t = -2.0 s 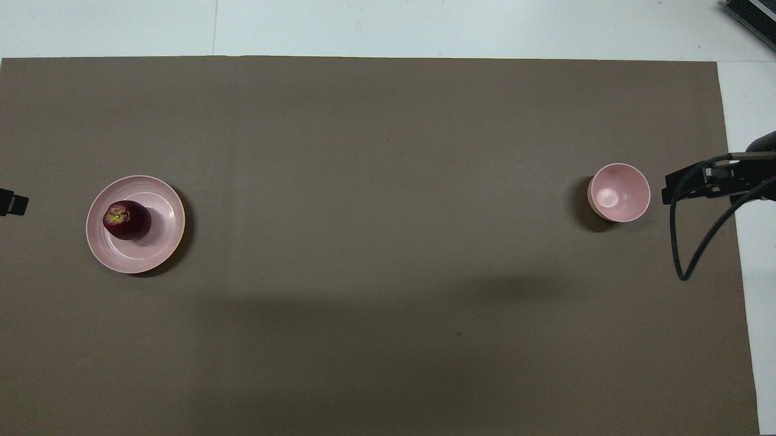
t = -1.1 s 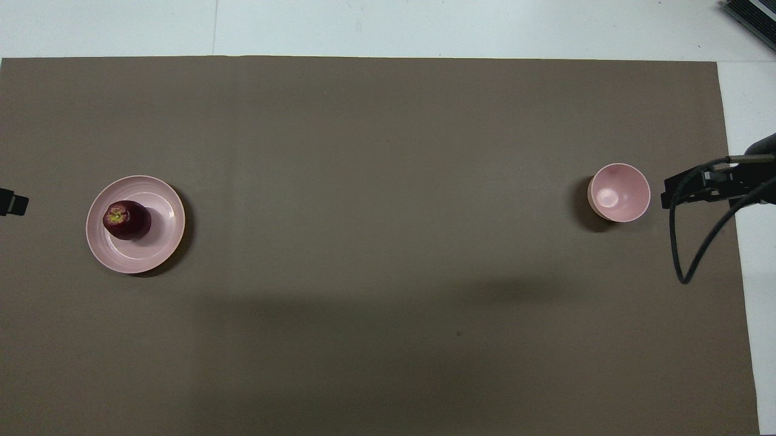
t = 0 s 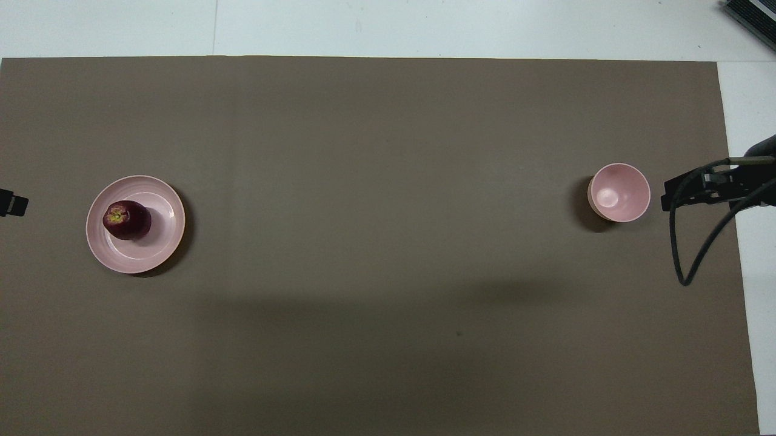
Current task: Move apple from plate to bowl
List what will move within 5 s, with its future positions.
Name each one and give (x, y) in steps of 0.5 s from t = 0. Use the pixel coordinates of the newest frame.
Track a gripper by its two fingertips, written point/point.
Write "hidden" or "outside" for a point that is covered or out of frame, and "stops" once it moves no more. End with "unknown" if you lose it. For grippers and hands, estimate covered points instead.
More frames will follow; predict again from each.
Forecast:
dark red apple: (126, 219) (126, 219) (126, 219) (126, 219) (126, 219) (126, 219) (126, 219) (126, 217) (137, 212) (190, 210) (273, 215)
robot's left gripper: (16, 199)/outside (29, 188)/outside (63, 193)/(2, 178) (80, 204)/(26, 189) (115, 218)/(68, 205) (135, 224)/(92, 213) (142, 216)/(99, 206) (146, 213)/(115, 206) (151, 204)/(118, 195) (217, 194)/(185, 190) (299, 196)/(271, 199)
robot's right gripper: (727, 206)/(665, 205) (728, 208)/(665, 207) (726, 212)/(664, 211) (726, 214)/(663, 212) (723, 219)/(660, 218) (707, 222)/(646, 220) (674, 221)/(616, 216) (632, 227)/(580, 212) (604, 233)/(558, 210) (566, 235)/(525, 204) (516, 237)/(484, 196)

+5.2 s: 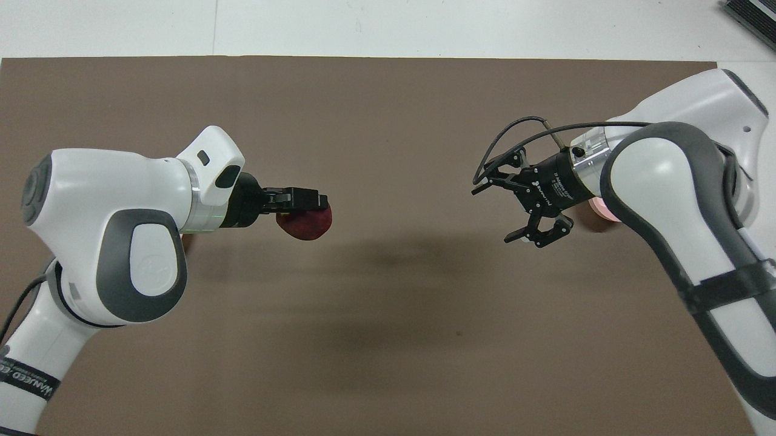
dark red apple: (304, 217) (355, 214) (368, 215) (381, 219) (382, 219) (382, 219) (382, 217) (381, 216) (396, 215) (423, 214) (472, 205)
robot's left gripper: (323, 200)/(294, 203) (373, 193)/(344, 200) (395, 198)/(366, 205) (398, 199)/(370, 207) (398, 197)/(369, 205) (398, 195)/(369, 204) (401, 190)/(365, 201) (384, 189)/(341, 196) (295, 193)/(247, 191) (242, 185)/(192, 179) (178, 164)/(119, 154)
robot's right gripper: (502, 236)/(473, 193) (468, 229)/(450, 180) (431, 228)/(422, 176) (412, 242)/(404, 190) (385, 245)/(379, 192) (384, 238)/(379, 193) (383, 238)/(379, 193) (382, 239)/(378, 193) (382, 240)/(378, 195) (415, 237)/(408, 194) (483, 222)/(465, 184)

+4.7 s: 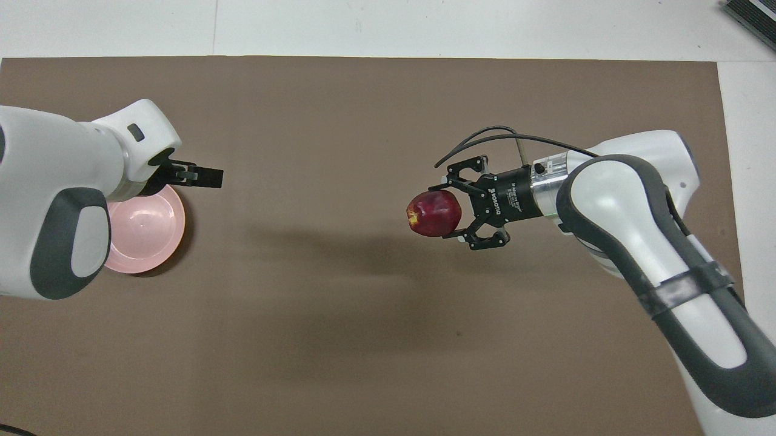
dark red apple: (434, 213) (497, 199) (552, 192) (591, 178) (602, 176) (611, 187) (615, 192) stops
robot's left gripper: (217, 177)/(166, 169) (156, 165)/(92, 154) (113, 173)/(42, 162) (99, 179)/(27, 169) (61, 199)/outside (47, 211)/outside (39, 221)/outside (41, 217)/outside stops
robot's right gripper: (439, 233)/(427, 192) (506, 214)/(485, 178) (577, 197)/(547, 174) (619, 164)/(582, 154) (653, 172)/(615, 167) (631, 194)/(596, 189) (649, 177)/(606, 171) (689, 179)/(637, 178) (724, 209)/(665, 204) (737, 214)/(676, 208) (738, 213)/(676, 208)

